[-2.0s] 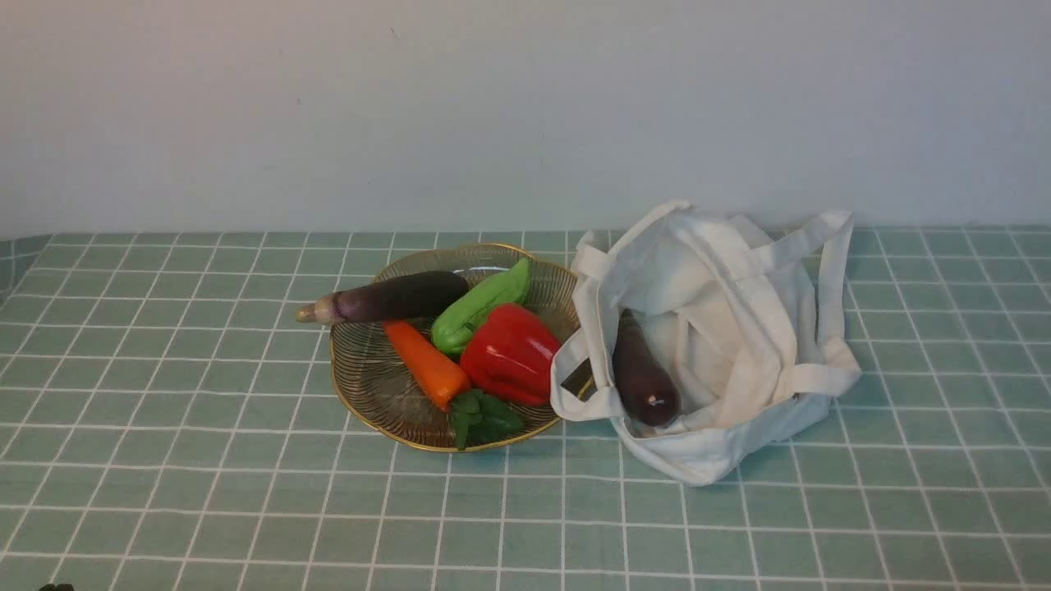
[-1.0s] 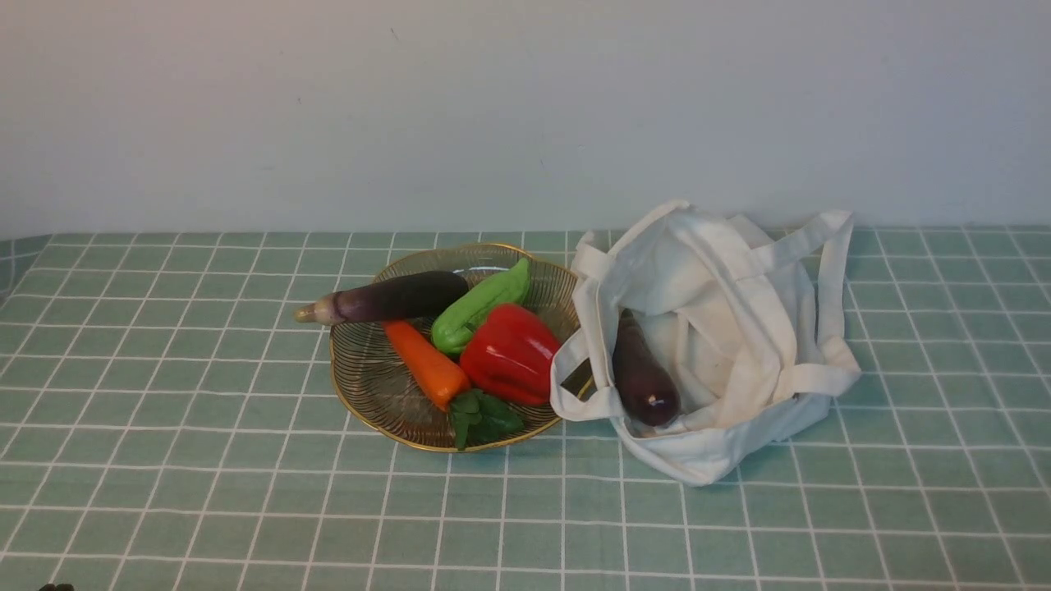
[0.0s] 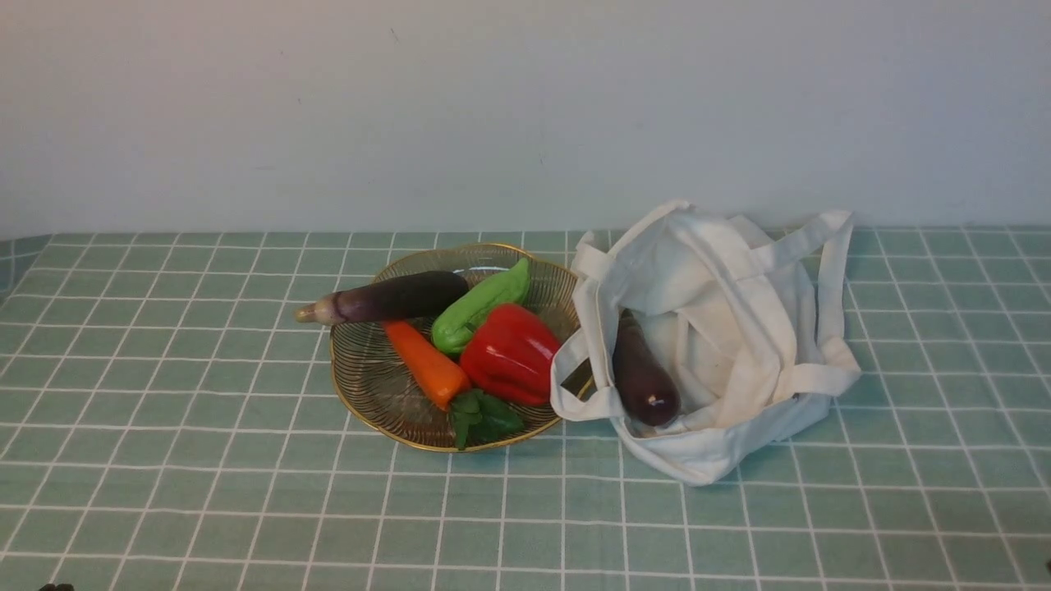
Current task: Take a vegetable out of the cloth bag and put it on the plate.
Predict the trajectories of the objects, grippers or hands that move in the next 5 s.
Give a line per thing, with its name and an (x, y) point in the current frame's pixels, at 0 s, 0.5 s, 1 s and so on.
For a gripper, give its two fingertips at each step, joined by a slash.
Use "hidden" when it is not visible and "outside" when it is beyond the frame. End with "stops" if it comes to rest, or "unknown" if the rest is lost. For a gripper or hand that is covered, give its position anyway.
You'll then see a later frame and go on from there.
purple eggplant: (642, 371) (642, 371) (642, 371) (642, 371) (642, 371) (645, 369) (669, 352) (633, 339) (461, 323) (415, 339) (406, 359)
robot's right gripper: outside outside outside (787, 461)/(788, 461) (642, 356)/(676, 351) (631, 394)/(682, 393) (655, 391)/(701, 386) (699, 394)/(755, 386) (425, 359)/(475, 356) (403, 372)/(459, 369) (421, 307)/(497, 294)

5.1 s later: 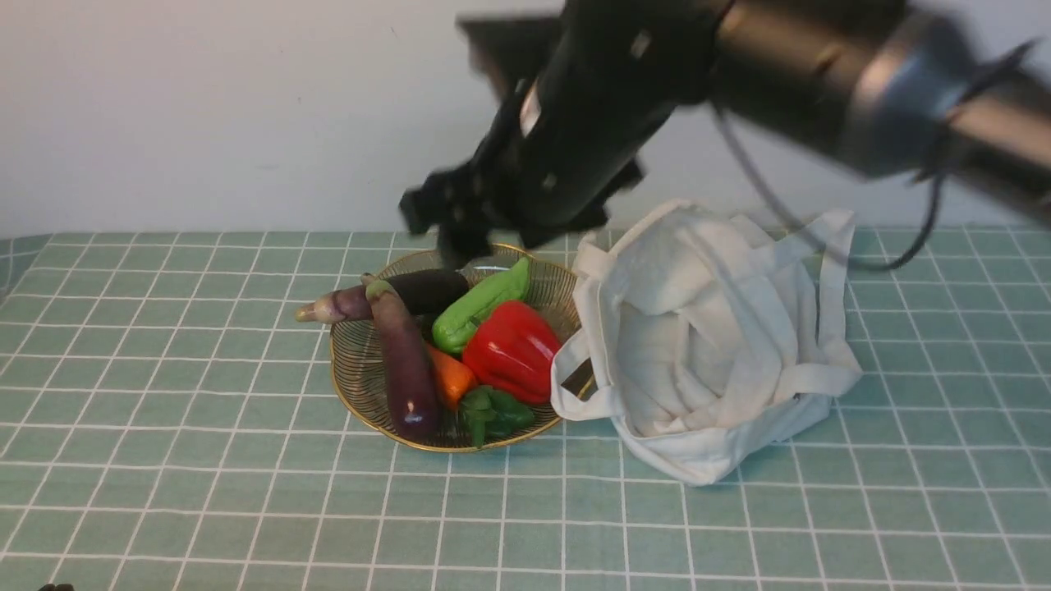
robot's right gripper: (457, 251)/(522, 234) outside outside (974, 305)/(974, 305) (971, 312)/(972, 311) (995, 360)/(995, 359) outside outside stops

